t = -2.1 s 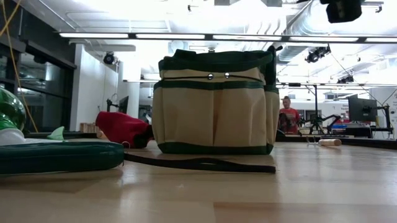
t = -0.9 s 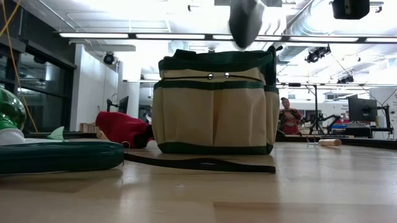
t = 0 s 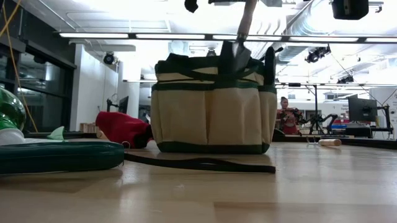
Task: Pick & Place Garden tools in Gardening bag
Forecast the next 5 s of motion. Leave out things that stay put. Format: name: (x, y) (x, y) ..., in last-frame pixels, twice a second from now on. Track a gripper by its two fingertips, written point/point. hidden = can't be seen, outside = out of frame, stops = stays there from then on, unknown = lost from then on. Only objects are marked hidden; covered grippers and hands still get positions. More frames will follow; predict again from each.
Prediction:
wide trowel with wooden handle: (241, 38) (236, 52) (230, 65) (224, 79) (217, 87) stops
robot's left gripper: outside (252, 14)/(258, 11) (253, 26)/(258, 24) (250, 29)/(258, 25) (234, 7)/(241, 2) (182, 20)/(188, 17) (127, 70)/(133, 70) (104, 105)/(117, 107) (99, 127)/(112, 128) (103, 134)/(114, 136) (93, 133)/(105, 134)
robot's right gripper: outside/(305, 1) outside/(305, 1) outside/(305, 1) outside/(305, 1) outside/(305, 2) outside/(306, 3) outside/(306, 3) outside/(303, 5) outside/(300, 7) stops

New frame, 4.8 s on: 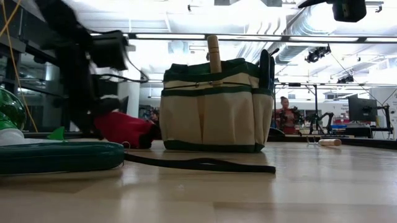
narrow trowel with wooden handle: hidden (136, 135) hidden hidden hidden hidden hidden hidden hidden hidden (135, 120)
robot's left gripper: (91, 133)/(103, 137) (86, 139)/(97, 140) (91, 134)/(100, 138) (97, 130)/(106, 133) (99, 131)/(106, 133) (99, 133)/(107, 134) (102, 132)/(109, 134) (102, 132)/(109, 133) (103, 133)/(105, 134) (105, 129)/(108, 130) (106, 100)/(108, 100)

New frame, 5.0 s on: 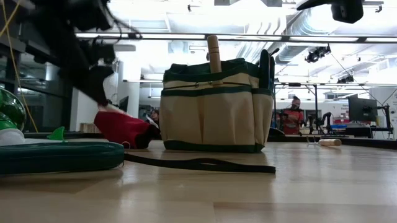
wide trowel with wooden handle: (217, 87) (217, 87) (217, 87) (217, 87) (217, 87) (217, 87) (217, 87) (216, 88) (212, 89) (210, 90) (209, 91)
narrow trowel with wooden handle: (135, 120) (143, 72) (157, 44) (171, 17) (177, 4) (168, 14) (164, 29) (166, 45) (165, 51) (164, 46) (164, 41)
robot's left gripper: (106, 100)/(108, 100) (115, 44)/(118, 42) (125, 14)/(128, 10) outside outside outside outside (141, 4)/outside (136, 10)/(140, 6) outside outside

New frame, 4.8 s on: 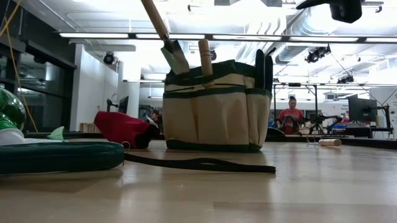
wide trowel with wooden handle: (210, 90) (209, 91) (205, 93) (202, 97) stops
narrow trowel with wooden handle: (165, 36) (161, 49) (168, 62) (173, 70) (185, 85) (184, 92) stops
robot's left gripper: outside (135, 4)/outside (147, 23)/(151, 20) (155, 32)/(159, 30) (158, 37)/(164, 34) (160, 39)/(166, 37) (164, 21)/(165, 20) (147, 8)/(147, 8) (126, 20)/(126, 20) (105, 28)/(105, 28) (101, 33)/(101, 33)
robot's right gripper: outside/(297, 9) outside/(297, 9) outside/(297, 8) outside/(297, 8) outside/(297, 8) outside/(297, 8) outside/(297, 8) outside/(297, 8) outside/(297, 8) outside/(296, 8) (287, 7)/(291, 18)

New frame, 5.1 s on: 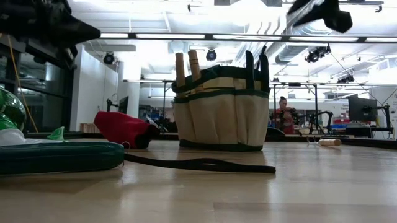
robot's left gripper: (101, 34)/(101, 34) (97, 27)/(97, 27) (96, 20)/(96, 20) (96, 22)/(96, 22) (99, 32)/(99, 32) (103, 44)/(102, 38) (103, 50)/(101, 39) (102, 52)/(100, 41) (101, 52)/(98, 41) (101, 55)/(98, 44) (100, 55)/(98, 44)
robot's right gripper: (288, 18)/(293, 27) (304, 61)/(313, 65) (303, 91)/(311, 91) (295, 86)/(302, 88) (294, 86)/(303, 88) (296, 86)/(304, 88) (279, 75)/(286, 80) (277, 70)/(276, 73) (266, 87)/(264, 86) (265, 93)/(263, 92) (268, 95)/(268, 95)

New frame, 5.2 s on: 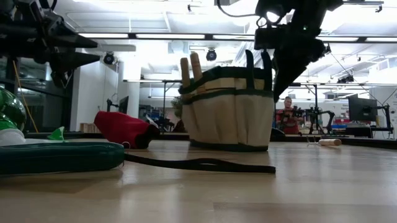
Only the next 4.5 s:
beige and green gardening bag: (228, 109) (251, 107) (259, 107) (265, 106) stops
wide trowel with wooden handle: (202, 98) (220, 102) (227, 103) (232, 103) stops
narrow trowel with wooden handle: (189, 98) (216, 104) hidden hidden hidden hidden hidden hidden hidden hidden
robot's right gripper: (275, 97)/(275, 97) (295, 91)/(295, 91) (300, 83)/(300, 83) (306, 73)/(306, 74) (301, 54)/(300, 57) (305, 36)/(307, 60) (286, 44)/(294, 59) (295, 70)/(309, 74) (297, 99)/(312, 98) (304, 125)/(320, 122)

